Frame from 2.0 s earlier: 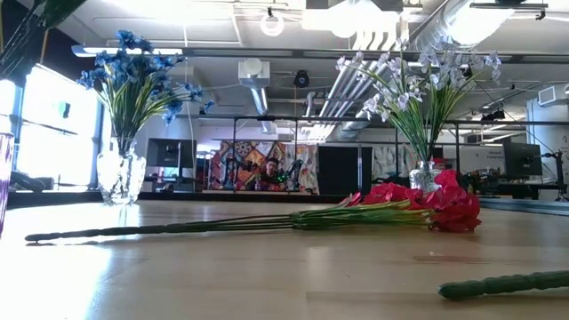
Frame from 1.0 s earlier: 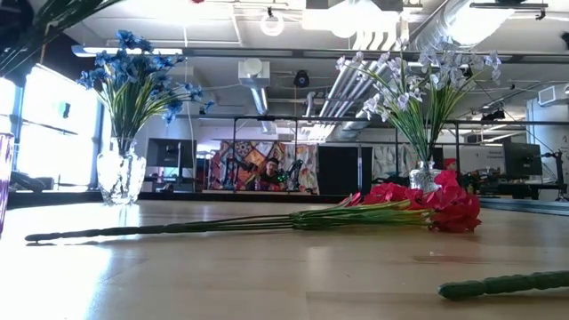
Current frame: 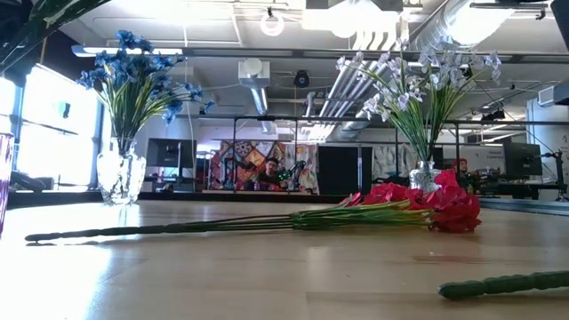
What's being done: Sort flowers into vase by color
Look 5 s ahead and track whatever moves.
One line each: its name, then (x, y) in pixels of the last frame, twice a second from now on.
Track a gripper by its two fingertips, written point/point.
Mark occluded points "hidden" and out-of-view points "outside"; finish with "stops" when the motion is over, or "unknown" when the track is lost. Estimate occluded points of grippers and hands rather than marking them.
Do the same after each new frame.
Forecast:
red flower bunch: (507, 284) (505, 184) (504, 84) (425, 22) (293, 24) (261, 9) (250, 5) (245, 8) hidden hidden (4, 27)

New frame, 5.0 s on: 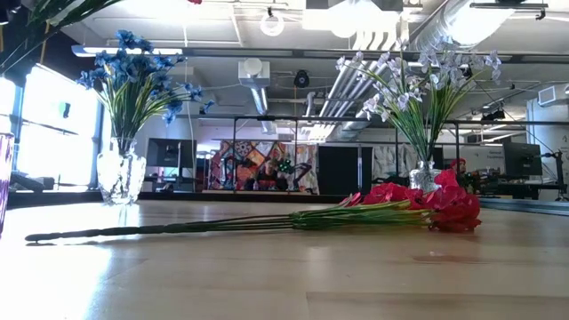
red flower bunch: (342, 216) (342, 216) (342, 216) (342, 216) (342, 216) (342, 216) (345, 216) (365, 217) (363, 181) (316, 107) (255, 36)
red flower bunch: (4, 27) (11, 31) (23, 32) (31, 32) stops
red flower bunch: (50, 21) (50, 21) (50, 24) (47, 27) (38, 28) stops
robot's right gripper: outside outside outside (380, 62)/(398, 79) (387, 105)/(420, 125) (345, 145)/(411, 166) (339, 208)/(402, 224) (377, 227)/(402, 230) (371, 190)/(372, 190) (326, 81)/(326, 81) outside

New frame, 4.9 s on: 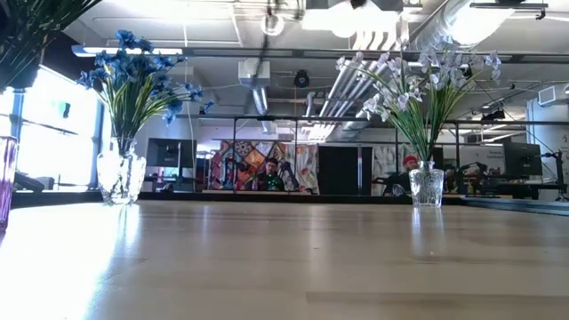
red flower bunch: (265, 40) (215, 20) (221, 13) (226, 6) (231, 7) (236, 13) (238, 16) hidden hidden (20, 22) (20, 30)

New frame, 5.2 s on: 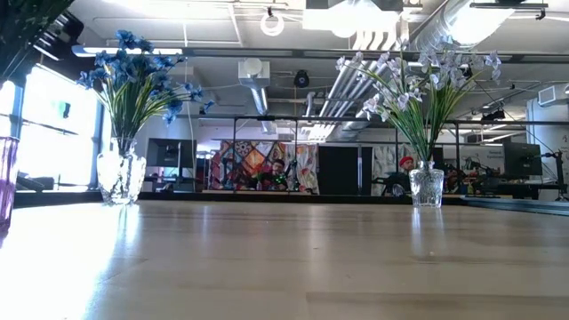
robot's left gripper: (45, 1)/outside outside outside outside outside outside outside outside (146, 22)/(146, 22) (124, 17)/(124, 17) (142, 53)/(142, 53)
robot's right gripper: outside outside outside outside outside outside outside outside outside (447, 3)/(447, 3) (447, 36)/(447, 36)

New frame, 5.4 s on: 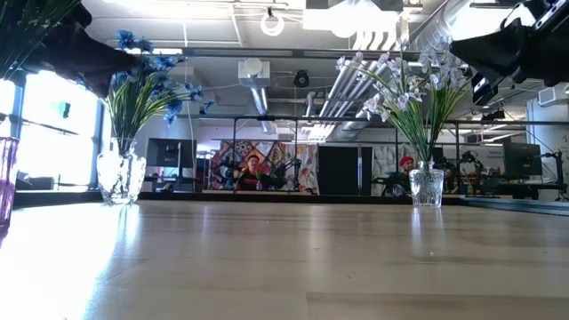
robot's left gripper: (138, 61)/(138, 61) (138, 83)/(138, 83) (139, 85)/(139, 85) (140, 88)/(140, 88) stops
robot's right gripper: (450, 49)/(450, 49) (450, 65)/(450, 65) (451, 77)/(451, 77) stops

